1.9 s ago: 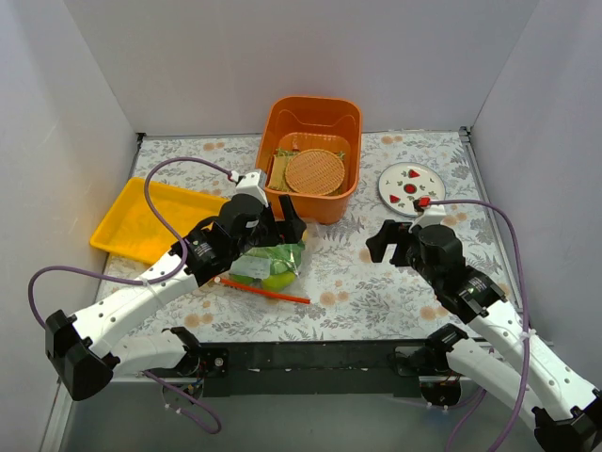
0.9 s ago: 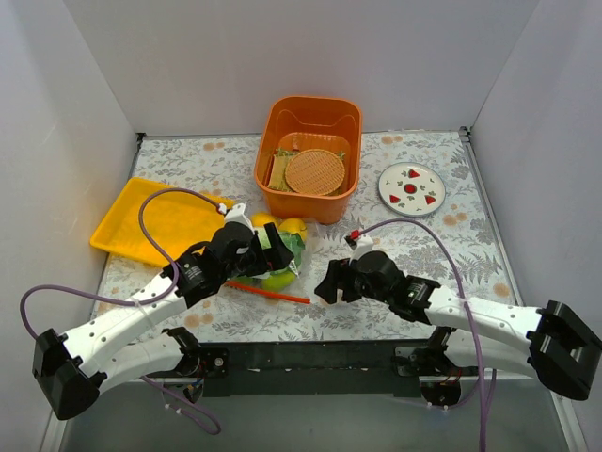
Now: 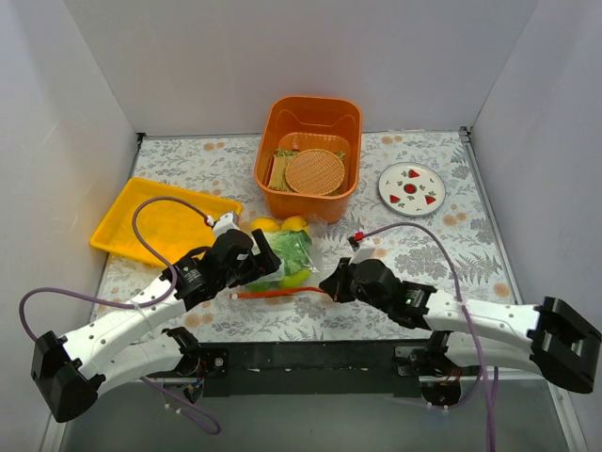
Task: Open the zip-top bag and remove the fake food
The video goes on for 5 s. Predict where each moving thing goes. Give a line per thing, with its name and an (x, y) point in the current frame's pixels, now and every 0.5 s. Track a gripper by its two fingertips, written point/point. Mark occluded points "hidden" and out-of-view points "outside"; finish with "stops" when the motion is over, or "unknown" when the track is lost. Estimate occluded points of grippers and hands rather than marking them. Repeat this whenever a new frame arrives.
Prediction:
clear zip-top bag with orange zipper: (282, 256) (319, 274) (318, 273) (319, 273) (320, 273) (320, 273) (320, 273) (321, 271) (322, 271) stops
green toy apple: (293, 274) (336, 279) (340, 279) (340, 279) (340, 279) (340, 280) (340, 280) (341, 277) (343, 275) stops
small striped toy watermelon: (262, 278) (315, 301) (319, 301) (318, 301) (318, 301) (318, 301) (318, 301) (320, 300) (323, 299) (325, 298) (328, 297)
green toy lettuce: (280, 250) (313, 263) (313, 263) (313, 263) (313, 263) (313, 263) (313, 263) (314, 261) (316, 260) stops
yellow toy lemon: (264, 228) (282, 253) (282, 257) stops
yellow toy lemon: (294, 227) (307, 238) stops
robot's left gripper: (251, 272)/(279, 261) (260, 279)/(283, 271) (270, 309)/(287, 304) (277, 316)/(294, 310) (289, 327)/(298, 323) (297, 330)/(304, 327) (304, 328)/(306, 327) (307, 326)/(308, 326) (314, 327)/(315, 326) (317, 326)/(318, 326) (319, 325)/(320, 324)
robot's right gripper: (321, 283)/(321, 283) (371, 273)/(371, 273) (366, 267)/(385, 267) (338, 311)/(354, 307) (316, 325)/(327, 321) (310, 327)/(319, 325) (309, 328)/(317, 327) (316, 329)/(323, 328) (315, 323)/(319, 323) (318, 321)/(319, 321) (325, 317)/(326, 317)

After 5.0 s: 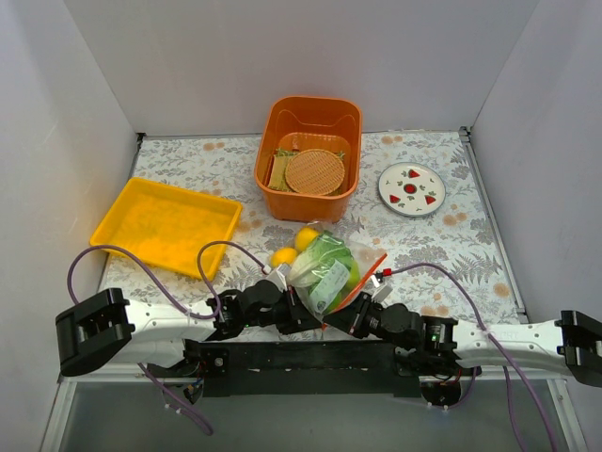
clear zip-top bag with orange zipper: (326, 269) (332, 273) (337, 273) (332, 273) (330, 273) (330, 273) (330, 273) (331, 273) (333, 274) (342, 280) (351, 279)
green toy apple: (345, 273) (351, 275) (354, 274) (351, 278) (349, 279) (348, 279) (348, 279) (349, 279) (352, 279) (361, 284) (370, 281)
green toy lettuce: (320, 259) (324, 263) (329, 261) (327, 263) (324, 263) (324, 263) (324, 263) (324, 262) (326, 262) (333, 265) (343, 263)
yellow toy lemon: (286, 259) (289, 262) (293, 261) (292, 257) (290, 257) (290, 257) (290, 257) (290, 258) (291, 259) (302, 261) (315, 265)
yellow toy lemon: (308, 239) (310, 242) (315, 241) (317, 240) (316, 240) (316, 240) (315, 240) (314, 241) (316, 242) (329, 247) hidden
robot's left gripper: (319, 325)/(320, 324) (304, 333)/(305, 333) (314, 324)/(323, 320) (319, 330)/(329, 327) (325, 327)/(326, 327) (321, 327)/(322, 327) (322, 327)/(323, 326) (325, 327)/(326, 327) (326, 326)/(328, 326) (319, 326)/(320, 326) (315, 325)/(316, 325)
robot's right gripper: (325, 317)/(325, 317) (343, 312)/(343, 312) (355, 309)/(356, 310) (335, 314)/(336, 314) (334, 313)/(337, 314) (338, 313)/(346, 316) (328, 315)/(335, 317) (330, 316)/(333, 317) (337, 313)/(338, 314) (374, 295)/(375, 296) (398, 274)/(399, 274)

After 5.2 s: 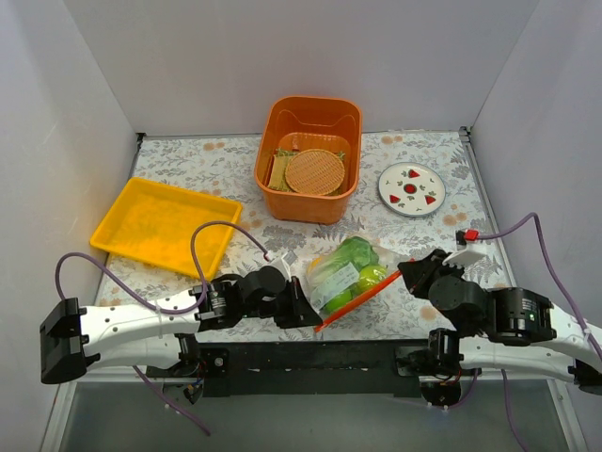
clear zip-top bag with orange zipper: (354, 278) (363, 284) (355, 287) (348, 287) (345, 287) (345, 287) (345, 287) (345, 287) (345, 287) (345, 283) (345, 276)
green toy apple: (373, 279) (367, 279) (347, 275) (342, 276) (337, 276) (337, 277) (336, 277) (336, 277) (337, 277) (336, 274) (334, 262)
small striped toy watermelon: (339, 300) (351, 305) (345, 303) (330, 306) (322, 303) (322, 305) (322, 305) (322, 304) (322, 305) (327, 303) (336, 293)
green toy lettuce: (346, 262) (370, 280) (363, 280) (361, 285) (358, 288) (358, 288) (358, 288) (358, 288) (358, 288) (357, 285) (352, 278)
yellow toy lemon: (320, 266) (376, 309) (373, 306) (372, 308) (371, 310) (371, 309) (371, 309) (371, 310) (371, 309) (370, 306) (365, 296)
robot's left gripper: (320, 323)/(322, 322) (337, 323)/(338, 323) (333, 321)/(339, 320) (312, 305)/(323, 305) (298, 288)/(308, 289) (297, 282)/(306, 283) (300, 282)/(309, 283) (302, 283)/(310, 285) (300, 288)/(309, 290) (311, 280)/(312, 281) (323, 271)/(325, 272)
robot's right gripper: (401, 264)/(403, 264) (369, 232)/(371, 232) (336, 241)/(337, 240) (330, 236)/(332, 236) (329, 238)/(330, 238) (328, 239)/(330, 239) (327, 240)/(329, 239) (327, 240)/(329, 240) (328, 240)/(329, 239) (322, 245)/(335, 242) (331, 256)/(337, 254)

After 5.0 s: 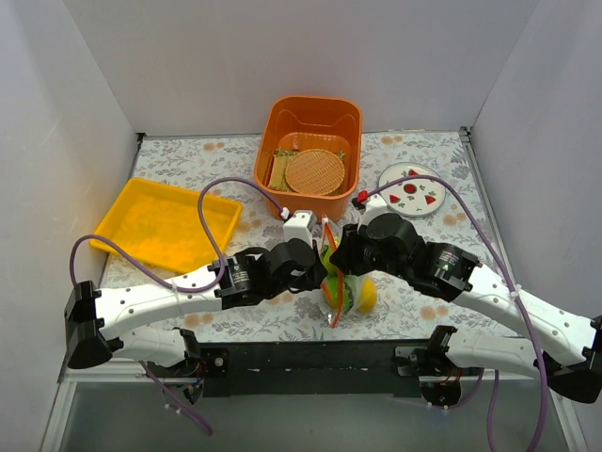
clear zip-top bag with orange zipper: (345, 276) (346, 276) (347, 276) (347, 276) (348, 276) (354, 273) (361, 274) (346, 278) (336, 281) stops
green toy apple: (334, 261) (336, 260) (337, 260) (337, 260) (338, 260) (344, 258) (352, 257) (329, 265) (314, 270) stops
small striped toy watermelon: (337, 292) (338, 292) (340, 292) (341, 293) (343, 293) (351, 289) (358, 291) (338, 298) (325, 302) stops
green toy lettuce: (352, 278) (352, 278) (353, 278) (353, 278) (354, 278) (363, 277) (374, 278) (356, 281) (344, 282) stops
yellow toy lemon: (365, 295) (365, 295) (366, 295) (366, 295) (368, 295) (375, 292) (393, 289) (378, 292) (369, 294) stops
robot's left gripper: (325, 271)/(326, 271) (326, 271)/(328, 271) (328, 271)/(329, 272) (329, 272)/(331, 272) (331, 272)/(333, 272) (328, 273)/(330, 273) (322, 280)/(324, 280) (286, 295)/(293, 295) (302, 280)/(317, 276) (295, 274)/(312, 265) (296, 275)/(319, 263)
robot's right gripper: (330, 258)/(336, 256) (335, 259)/(341, 257) (341, 255)/(349, 253) (338, 259)/(345, 256) (335, 267)/(342, 264) (357, 249)/(357, 249) (353, 252)/(353, 252) (322, 264)/(322, 264) (318, 263)/(318, 263) stops

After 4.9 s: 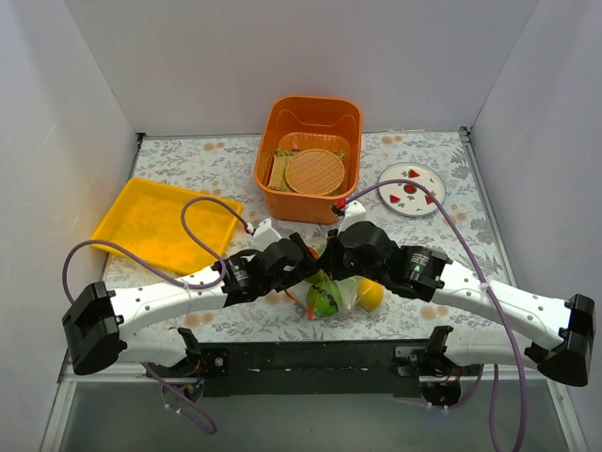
green toy apple: (314, 269) (315, 266) (316, 265) (317, 268) (315, 273) (310, 275) (303, 272) (265, 234) (214, 223) hidden (197, 224)
robot's left gripper: (297, 274)/(319, 262) (301, 274)/(322, 263) (303, 270)/(322, 262) (303, 274)/(322, 268) (294, 280)/(314, 276) (291, 281)/(310, 279) (283, 277)/(304, 277) (250, 243)/(271, 235) (196, 233)/(209, 215) (191, 225)/(209, 203) (283, 260)/(295, 255)
robot's right gripper: (318, 262)/(318, 262) (319, 261)/(319, 261) (320, 262)/(320, 262) (325, 260)/(325, 260) (327, 260)/(327, 260) (329, 256)/(329, 256) (332, 251)/(332, 251) (334, 253)/(334, 253) (327, 259)/(327, 259) stops

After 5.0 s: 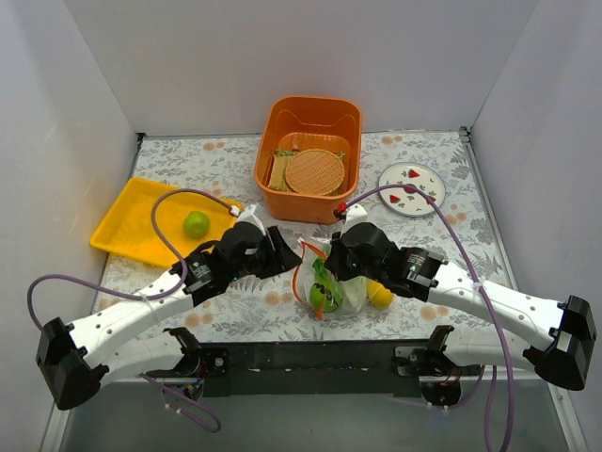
clear zip-top bag with orange zipper: (341, 277) (347, 280) (349, 278) (351, 272) (354, 268) (358, 264) (356, 265) stops
small striped toy watermelon: (325, 296) (334, 299) (341, 299) (345, 298) (346, 296) (349, 291) (350, 294) (349, 294) (343, 295) (341, 294) (335, 300)
green toy lettuce: (349, 282) (354, 280) (356, 275) (354, 266) (354, 261) (354, 256) (352, 257) (350, 257) stops
yellow toy lemon: (380, 293) (383, 291) (384, 286) hidden (388, 260) (392, 251) (389, 252) (386, 251) (390, 253) (388, 253) hidden
yellow toy lemon: hidden hidden hidden (368, 241) (367, 238) (365, 230) hidden (361, 231) stops
robot's left gripper: (288, 264)/(300, 260) (317, 293)/(336, 289) (314, 302)/(342, 297) (322, 303)/(346, 297) (324, 301)/(350, 295) (336, 295)/(344, 293) (330, 294)/(348, 289) (331, 294)/(351, 288) (330, 294)/(356, 288) (330, 292)/(353, 288) (316, 301)/(340, 298)
robot's right gripper: (326, 263)/(326, 263) (326, 264)/(326, 264) (328, 265)/(328, 265) (327, 268)/(327, 268) (332, 269)/(332, 269) (332, 271)/(332, 271) (335, 268)/(353, 263) (368, 281)/(369, 281) (358, 281)/(358, 281) (356, 279)/(360, 279) (357, 284)/(362, 284)

